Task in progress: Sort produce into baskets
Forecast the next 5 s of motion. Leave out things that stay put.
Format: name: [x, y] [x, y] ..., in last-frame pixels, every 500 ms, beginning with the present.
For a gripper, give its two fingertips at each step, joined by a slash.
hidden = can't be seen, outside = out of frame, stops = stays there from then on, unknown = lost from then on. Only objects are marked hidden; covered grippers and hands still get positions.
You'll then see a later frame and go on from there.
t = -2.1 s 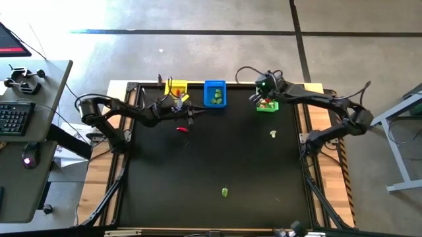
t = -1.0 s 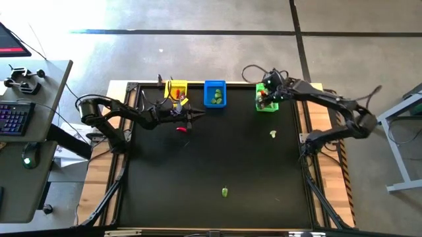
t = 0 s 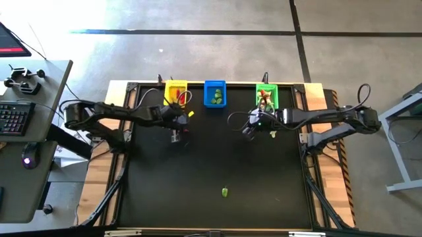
red chili pepper: [182, 129] [182, 129] [183, 130] [185, 132] [182, 106] [179, 94] [179, 94] [182, 98] stops
left gripper: [185, 132]/[188, 126] [181, 133]/[185, 126] [182, 133]/[185, 128] [183, 134]/[185, 130] [180, 109]/[182, 105] [177, 97]/[180, 93] [176, 97]/[180, 92] [180, 103]/[185, 95] [189, 110]/[191, 103] [196, 118]/[196, 110] [196, 118]/[195, 110]
right gripper: [256, 130]/[255, 122] [256, 130]/[255, 122] [256, 129]/[254, 121] [256, 129]/[254, 121] [255, 129]/[253, 121] [255, 129]/[253, 121] [253, 130]/[251, 122] [246, 142]/[244, 134] [235, 170]/[232, 163] [229, 193]/[224, 187] [228, 194]/[222, 188]

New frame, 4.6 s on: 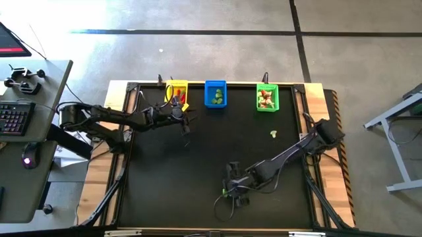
right gripper: [229, 194]/[224, 188] [228, 194]/[222, 188] [228, 193]/[221, 188] [228, 191]/[221, 186] [227, 189]/[222, 185] [227, 189]/[223, 186] [227, 188]/[222, 184] [223, 164]/[219, 161] [218, 115]/[216, 111] [217, 100]/[215, 95] [220, 99]/[216, 92]

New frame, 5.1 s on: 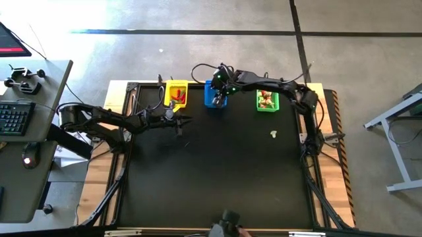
pale green mushroom: [273, 134] [273, 134] [273, 134] hidden hidden hidden hidden hidden hidden hidden [264, 98]
right gripper: [220, 99]/[216, 92] [243, 114]/[240, 106] [266, 129]/[264, 121] [269, 132]/[267, 126] [272, 134]/[271, 130] [269, 117]/[268, 113] [267, 106]/[265, 101] [267, 103]/[264, 98] [266, 101]/[262, 94] [259, 110]/[257, 106] [254, 118]/[254, 117]

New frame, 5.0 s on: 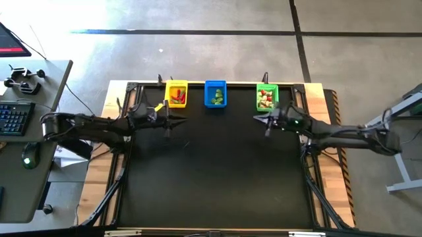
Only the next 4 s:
left gripper: [187, 120]/[187, 118] [177, 120]/[177, 119] [169, 119]/[169, 118] [165, 118]/[165, 117] [165, 117]/[164, 115] [165, 117]/[165, 116] [166, 120]/[166, 119] stops
right gripper: [253, 118]/[253, 117] [260, 121]/[260, 120] [264, 119]/[264, 118] [267, 117]/[267, 115] [268, 115]/[269, 113] stops

